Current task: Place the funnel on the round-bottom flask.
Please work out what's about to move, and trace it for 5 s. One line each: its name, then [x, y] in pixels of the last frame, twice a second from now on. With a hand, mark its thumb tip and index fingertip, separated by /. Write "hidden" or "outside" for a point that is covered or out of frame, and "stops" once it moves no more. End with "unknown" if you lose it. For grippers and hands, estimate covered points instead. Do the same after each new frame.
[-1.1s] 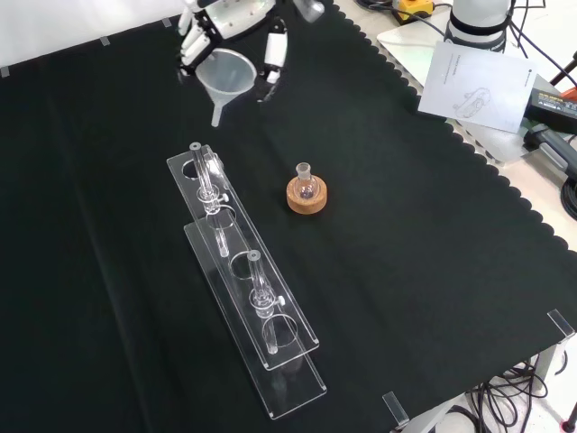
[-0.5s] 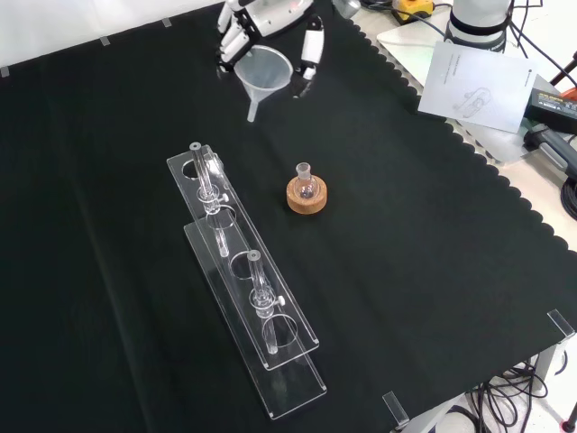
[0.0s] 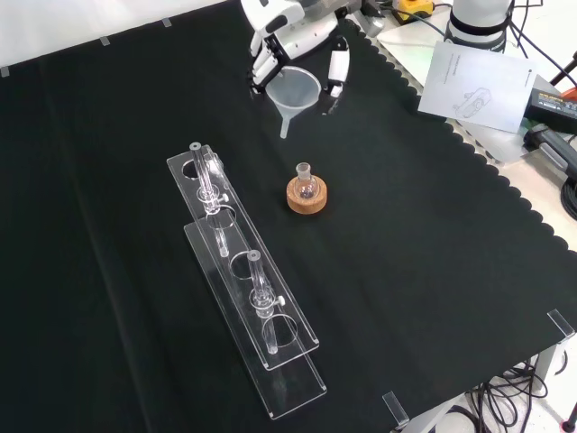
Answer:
translucent plastic funnel: [292, 95] [303, 111] [306, 118] [306, 121] [304, 123] [305, 126] [301, 128] [302, 134] [304, 140] [306, 146] [307, 149]
white robot hand: [326, 111]/[254, 95] [334, 126]/[267, 115] [336, 133]/[271, 122] [335, 135]/[272, 125] [334, 136]/[270, 126] [336, 140]/[271, 130] [331, 144]/[267, 134] [332, 150]/[269, 141] [333, 157]/[270, 148] [337, 161]/[274, 154] [340, 164]/[275, 158]

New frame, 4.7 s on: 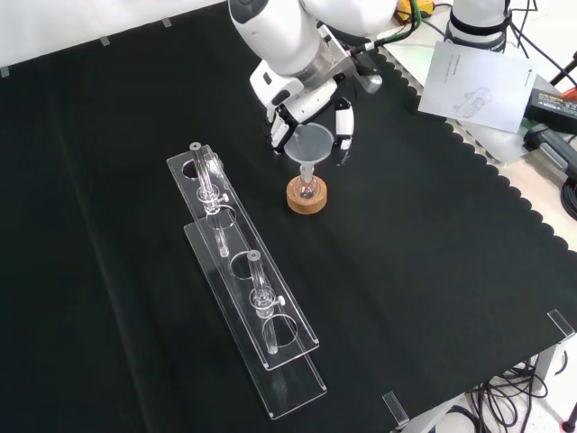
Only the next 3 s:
white robot hand: [340, 163]/[276, 157] [339, 164]/[275, 158] [339, 165]/[274, 159] [340, 164]/[273, 160] [341, 162]/[268, 160] [338, 151]/[259, 145] [336, 137]/[250, 127]

